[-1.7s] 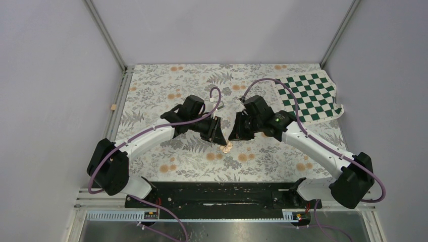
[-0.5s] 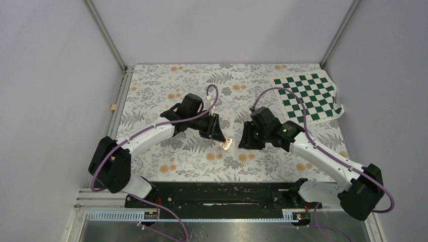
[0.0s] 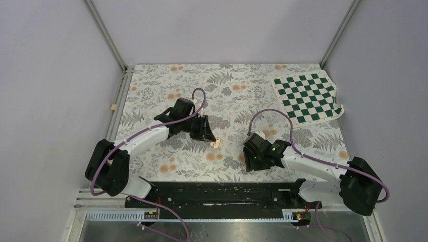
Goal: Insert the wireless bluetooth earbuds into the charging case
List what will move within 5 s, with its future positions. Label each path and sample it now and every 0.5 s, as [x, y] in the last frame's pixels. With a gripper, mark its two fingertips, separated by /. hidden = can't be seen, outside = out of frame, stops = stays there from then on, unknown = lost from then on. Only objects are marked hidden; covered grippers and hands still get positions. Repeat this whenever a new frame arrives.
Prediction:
beige earbud charging case: [215, 143] [216, 143] [216, 143] [218, 144] [219, 145] [222, 142] [223, 141] stops
robot's right gripper: [247, 169]/[257, 168] [242, 168]/[249, 166] [242, 166]/[247, 165] [245, 167]/[247, 166] [242, 159]/[244, 158] [232, 155]/[234, 156] [225, 145]/[226, 147] [224, 142]/[225, 144] [225, 139]/[226, 141] [225, 137]/[225, 139] [225, 135]/[225, 138]

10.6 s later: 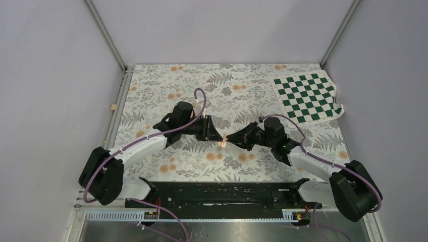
beige earbud charging case: [223, 142] [224, 141] [225, 141] [226, 140] [227, 139] [231, 144] [230, 146] stops
robot's right gripper: [227, 137]/[228, 139] [228, 137]/[228, 139] [229, 134]/[230, 136] [230, 134]/[230, 136] [231, 132]/[231, 134] [234, 133]/[234, 135] [238, 129]/[239, 133] [240, 131]/[244, 133] [233, 140]/[238, 141] [231, 140]/[236, 141] [230, 140]/[233, 140]

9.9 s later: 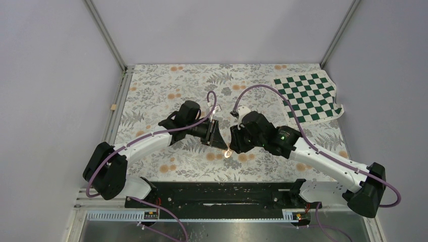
beige earbud charging case: [228, 153] [228, 154] [227, 156] [227, 156] [226, 156] [228, 156] [229, 156] [230, 157] [230, 160] [226, 163] [222, 165]
beige wireless earbud: [230, 150] [230, 151] [231, 151] [230, 152] [229, 153] [230, 152] [231, 152] [231, 146] [233, 137] [234, 147] [229, 159]
robot's left gripper: [226, 148]/[227, 148] [226, 149]/[228, 149] [226, 151]/[227, 151] [226, 151]/[227, 151] [225, 151]/[227, 151] [227, 150]/[228, 150] [228, 152]/[229, 152] [229, 152]/[230, 152] [228, 156]/[229, 156] [224, 158]/[225, 158] [221, 160]/[222, 161]
robot's right gripper: [230, 147]/[235, 145] [231, 148]/[235, 145] [233, 151]/[236, 147] [229, 152]/[232, 148] [229, 151]/[231, 148] [231, 151]/[233, 148] [232, 151]/[234, 148] [233, 150]/[235, 147] [231, 135]/[231, 135] [236, 147]/[236, 147] [229, 159]/[229, 159]

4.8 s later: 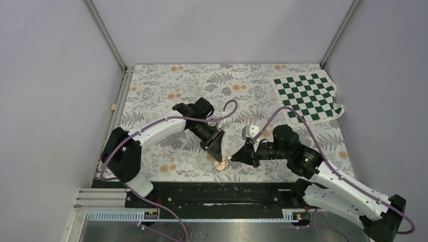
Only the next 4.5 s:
beige wireless earbud: [229, 158] [227, 161] [225, 162] [225, 163] [225, 163] [227, 163] [227, 164] stops
robot's right gripper: [231, 158]/[231, 158] [229, 162]/[229, 162] [226, 162]/[226, 162] [226, 162]/[226, 162] [226, 163]/[226, 163] [228, 163]/[228, 163] [228, 164]/[228, 164] [228, 165]/[229, 161] stops

